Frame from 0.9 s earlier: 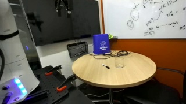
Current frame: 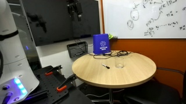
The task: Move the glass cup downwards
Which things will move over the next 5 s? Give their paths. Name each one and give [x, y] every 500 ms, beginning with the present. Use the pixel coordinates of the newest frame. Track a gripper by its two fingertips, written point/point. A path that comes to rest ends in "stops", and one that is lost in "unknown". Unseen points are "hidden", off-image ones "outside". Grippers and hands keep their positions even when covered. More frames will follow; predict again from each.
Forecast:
clear glass cup: [119, 62] [119, 62] [119, 62] [119, 62] [119, 62] [119, 62] [118, 62] [117, 62] [112, 64] [107, 68] [107, 69]
gripper: [80, 21]/[74, 21] [99, 34]/[95, 32] [112, 49]/[111, 46] [112, 56]/[115, 52] [114, 61]/[118, 57] [116, 62]/[118, 60] [117, 62]/[117, 62] [115, 62]/[115, 62] [108, 64]/[109, 63] [104, 67]/[104, 67] [104, 69]/[104, 68]

